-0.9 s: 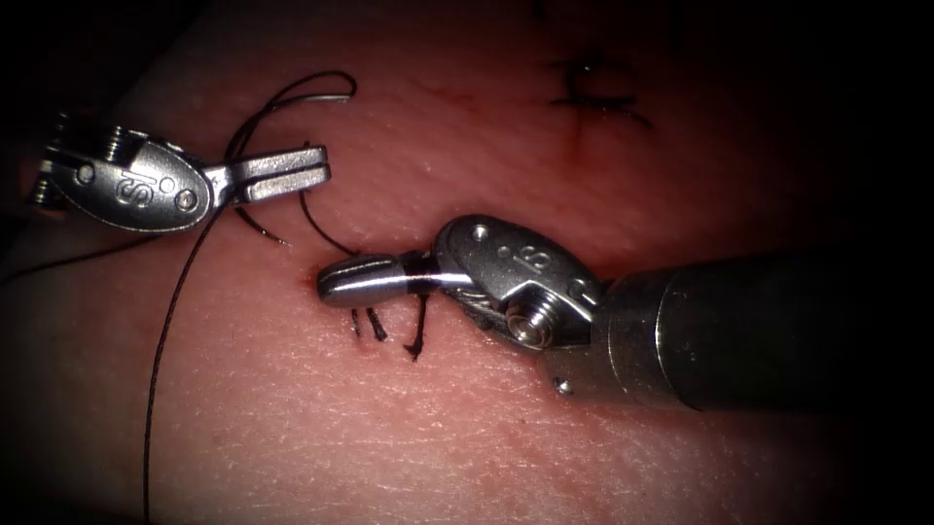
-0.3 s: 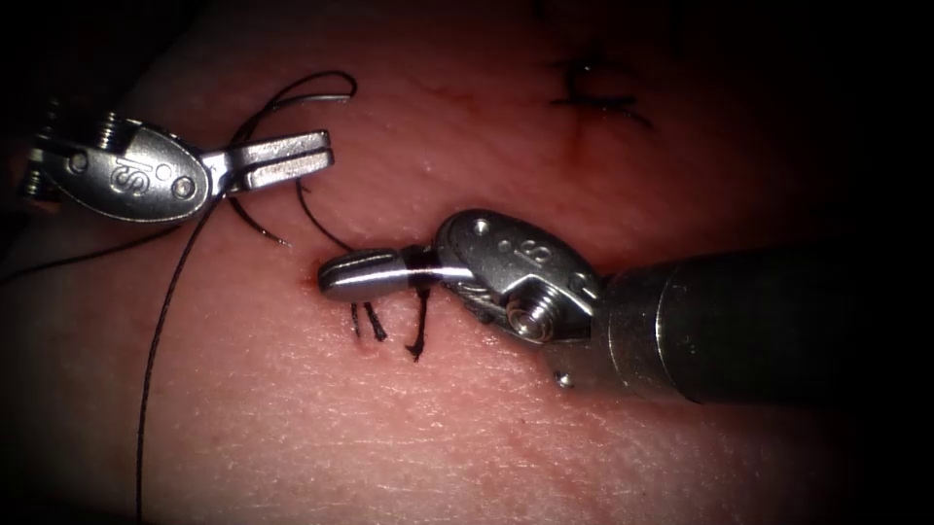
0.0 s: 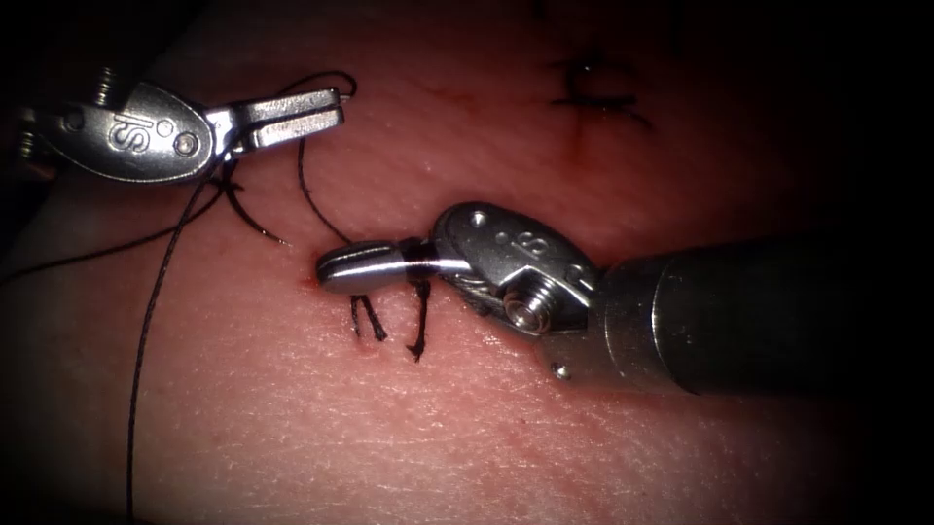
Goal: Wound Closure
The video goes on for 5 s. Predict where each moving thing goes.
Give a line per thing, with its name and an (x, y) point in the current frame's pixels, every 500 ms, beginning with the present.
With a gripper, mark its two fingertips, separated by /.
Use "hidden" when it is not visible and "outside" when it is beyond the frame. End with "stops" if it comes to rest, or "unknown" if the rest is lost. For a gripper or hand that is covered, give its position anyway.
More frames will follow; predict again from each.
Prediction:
black suture thread: (236, 223) (248, 223) (269, 229) (277, 239) (283, 244) (288, 238) (291, 237) (294, 243) (291, 248) (287, 255) (289, 258)
left gripper: (337, 96)/(341, 117) (382, 115)/(387, 137) (412, 172)/(413, 193) (410, 213)/(410, 232) (398, 223)/(398, 242) (397, 200)/(398, 218) (404, 193)/(404, 211) (412, 197)/(412, 216) (406, 205)/(406, 224) (400, 219)/(400, 238) (402, 223)/(402, 242)
right gripper: (317, 262)/(320, 279) (273, 227)/(276, 241) (248, 181)/(250, 194) (242, 160)/(245, 175) (286, 130)/(291, 146) (317, 154)/(323, 170) (369, 251)/(381, 265) (357, 300)/(412, 343) (331, 313)/(417, 373) (334, 341)/(417, 392) (344, 358)/(427, 403)

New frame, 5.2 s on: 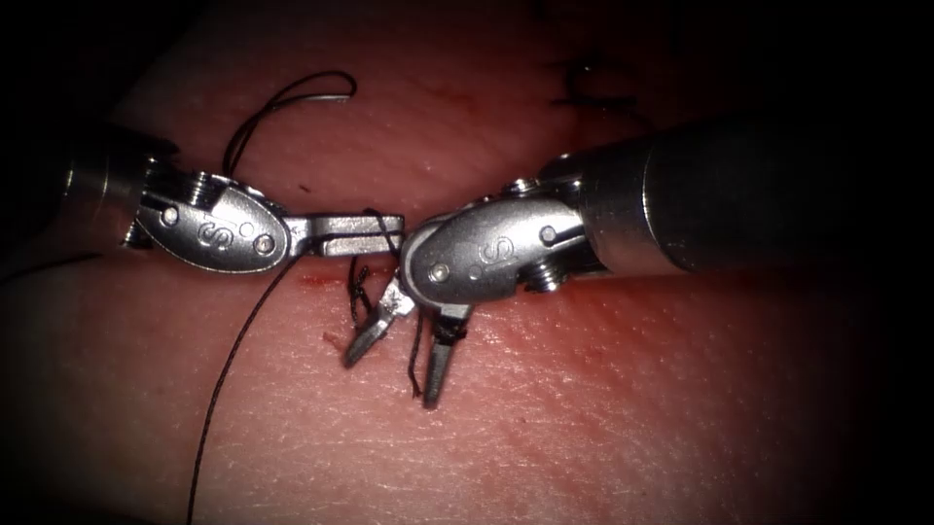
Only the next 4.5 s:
black suture thread: (289, 260) (290, 261) (290, 266) (287, 276) (293, 283) (311, 287) (326, 285) stops
left gripper: (403, 225)/(403, 244) (403, 227)/(403, 246) (401, 245)/(401, 263) (386, 295)/(386, 313) (377, 369)/(377, 387) (398, 467)/(397, 478) (420, 523)/(419, 523) outside outside outside
right gripper: (347, 365)/(430, 407) (372, 389)/(409, 408) (409, 396)/(421, 402) (419, 349)/(432, 357) (421, 283)/(432, 292) (414, 251)/(423, 260) (396, 225)/(404, 236) (385, 214)/(391, 227) (392, 211)/(396, 223) (395, 210)/(400, 223)

